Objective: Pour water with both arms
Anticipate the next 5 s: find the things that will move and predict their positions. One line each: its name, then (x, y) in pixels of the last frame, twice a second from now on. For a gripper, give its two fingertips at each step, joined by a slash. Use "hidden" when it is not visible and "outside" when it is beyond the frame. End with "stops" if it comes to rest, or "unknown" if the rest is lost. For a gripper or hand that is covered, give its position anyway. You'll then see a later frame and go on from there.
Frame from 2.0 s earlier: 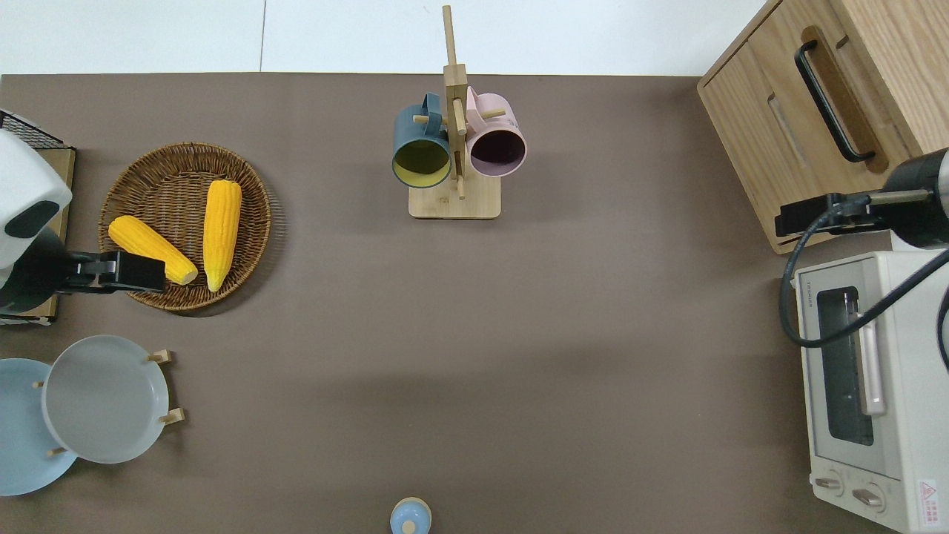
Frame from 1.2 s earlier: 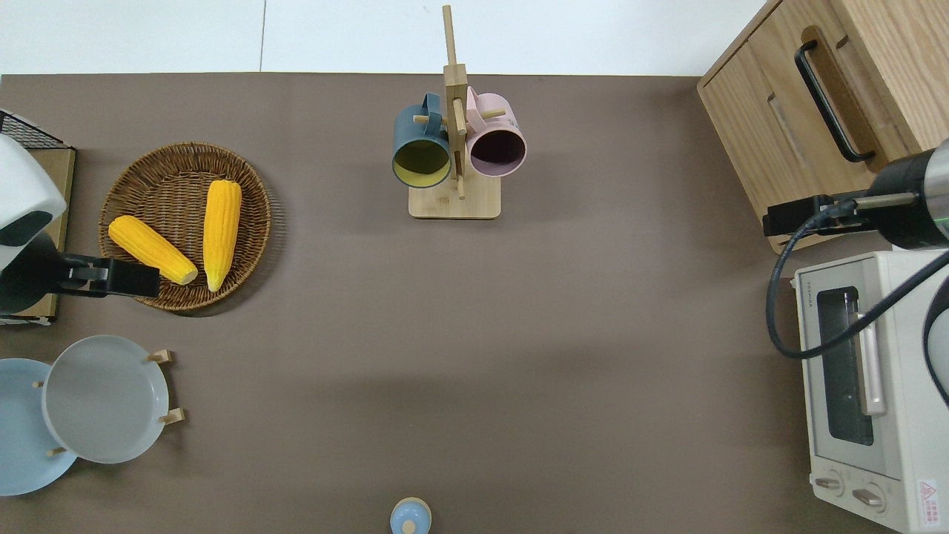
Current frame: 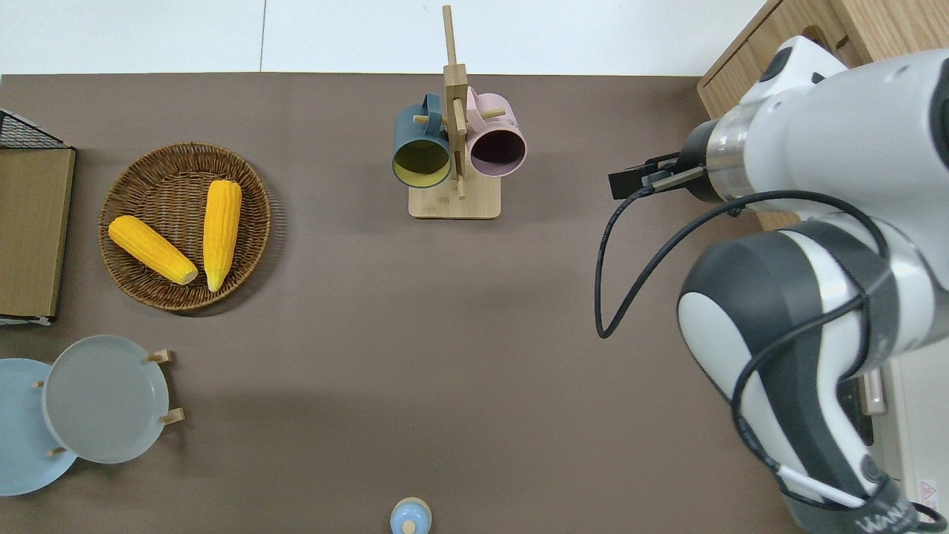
right gripper: (609, 177)/(614, 196) (568, 170)/(578, 189) (525, 172)/(540, 188) (497, 171)/(517, 176) (498, 161)/(523, 165) (503, 155)/(529, 156) (504, 153)/(531, 153) (504, 153)/(531, 153) (504, 153)/(531, 153) (509, 152)/(528, 151) (513, 151)/(525, 150)

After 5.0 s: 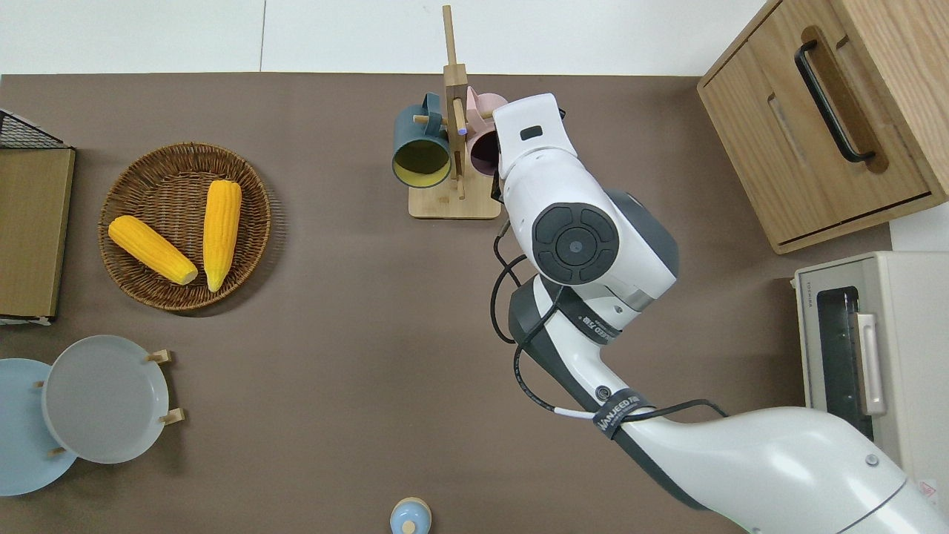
pink mug: (495, 138) (494, 139) (495, 139) (496, 139) (499, 137) (501, 134) (505, 131) (511, 129) (532, 122) (568, 112) (597, 111)
right gripper: (513, 151)/(525, 150) (514, 150)/(524, 149) (516, 149)/(524, 147) (517, 147)/(526, 145) (519, 145)/(528, 142) (522, 141)/(531, 138) (526, 138)/(535, 135) (531, 136)/(540, 133) (553, 131)/(562, 127) (589, 123)/(598, 119) (618, 123)/(627, 119)

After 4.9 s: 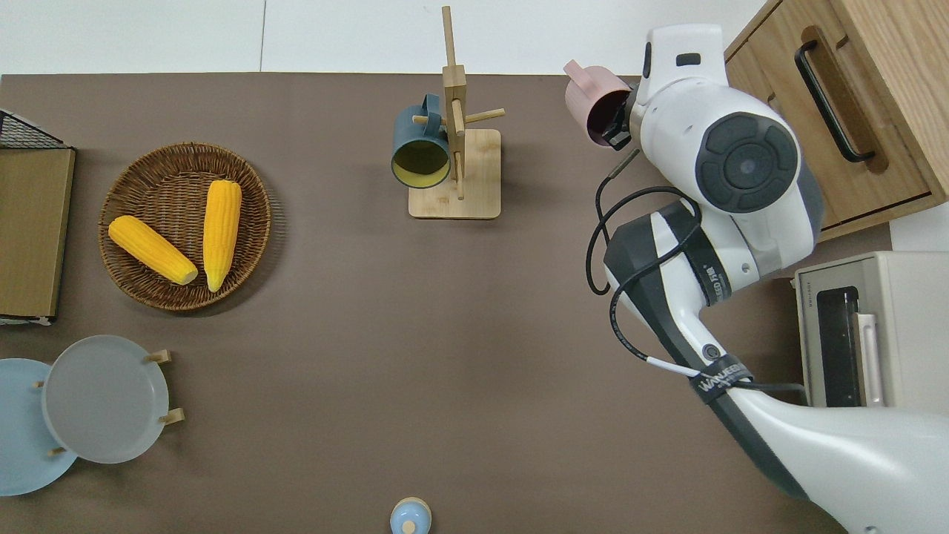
pink mug: (599, 104) (585, 158) (572, 213) (508, 258) (411, 297) (360, 316) (340, 322) (320, 328) (315, 322) (315, 313) (314, 310)
white and clear water bottle: hidden hidden (12, 261) (34, 285) (71, 325) (100, 345) (124, 350) (148, 356) (157, 359) (163, 360) (165, 360)
left gripper: outside outside (18, 237)/(4, 273) (52, 268)/(37, 308) (108, 319)/(91, 366) (144, 343)/(127, 392) (165, 350)/(150, 399) (187, 356)/(173, 405) (196, 359)/(183, 408) (203, 360)/(190, 410) (205, 360)/(193, 411)
right gripper: (620, 116)/(629, 111) (606, 166)/(615, 166) (593, 217)/(602, 221) (528, 261)/(537, 266) (428, 300)/(440, 303) (376, 321)/(387, 322) (355, 330)/(366, 330) (333, 338)/(344, 338) (327, 330)/(337, 331) (324, 318)/(335, 320) (320, 313)/(337, 316)

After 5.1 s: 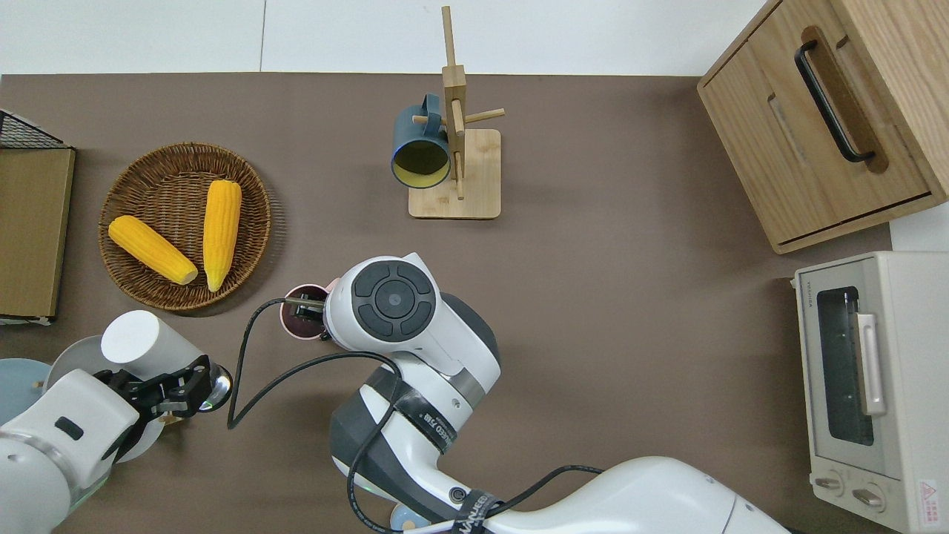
white and clear water bottle: (165, 360) (197, 362) (230, 359) (246, 357) (264, 358) (278, 361) (280, 368) stops
left gripper: (205, 360)/(193, 411) (232, 363)/(223, 409) (259, 362)/(259, 403) (266, 362)/(276, 396) (261, 363)/(298, 377) (261, 360)/(311, 365) stops
right gripper: (319, 313)/(338, 316) (396, 279)/(407, 294) (500, 242)/(506, 260) (607, 223)/(613, 242) (696, 227)/(701, 247) (744, 240)/(747, 263) stops

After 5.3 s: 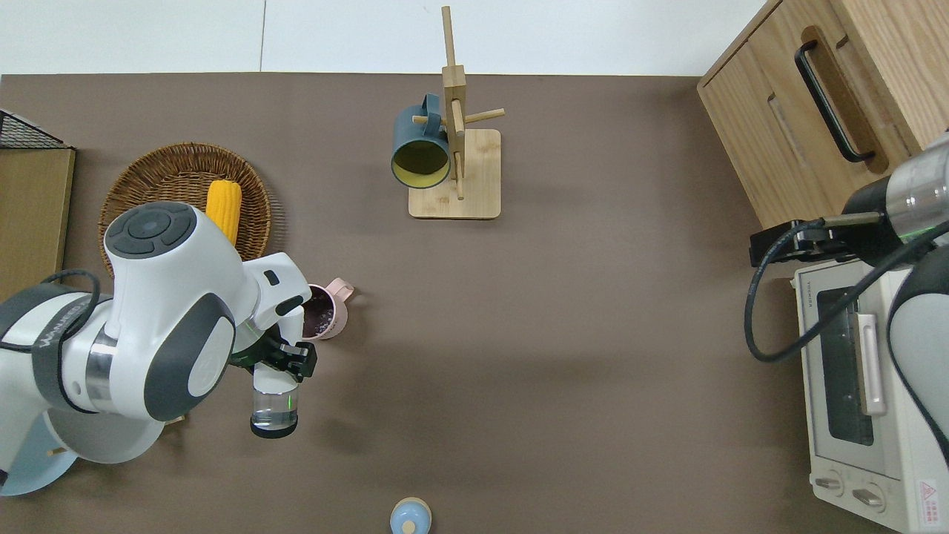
white and clear water bottle: (276, 368) (275, 368) (276, 369) (277, 371) (280, 371) (284, 371) (285, 369) (284, 368) (274, 376) (250, 367) (207, 326)
left gripper: (258, 353)/(311, 365) (256, 352)/(310, 363) (256, 351)/(311, 363) (259, 353)/(315, 365) (262, 353)/(318, 364) (266, 353)/(321, 363) (267, 354)/(322, 362) (266, 358)/(320, 364) (261, 376)/(309, 383) (245, 371)/(287, 382) (216, 324)/(249, 344)

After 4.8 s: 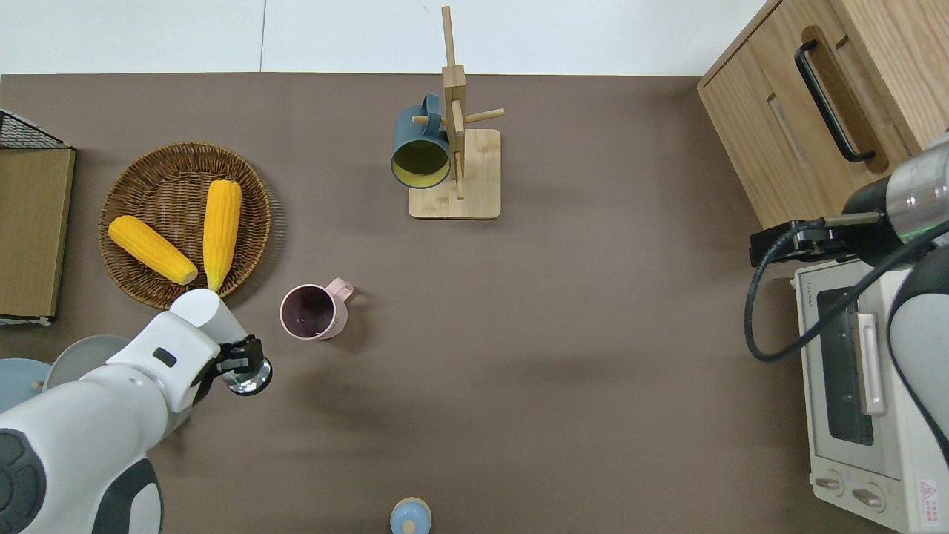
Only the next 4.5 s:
white and clear water bottle: (220, 341) (189, 302) (93, 225) (15, 165) hidden hidden hidden hidden hidden hidden
left gripper: (222, 340)/(259, 357) (207, 299)/(233, 324) (109, 212)/(110, 243) (40, 151)/(24, 187) outside outside outside outside outside outside

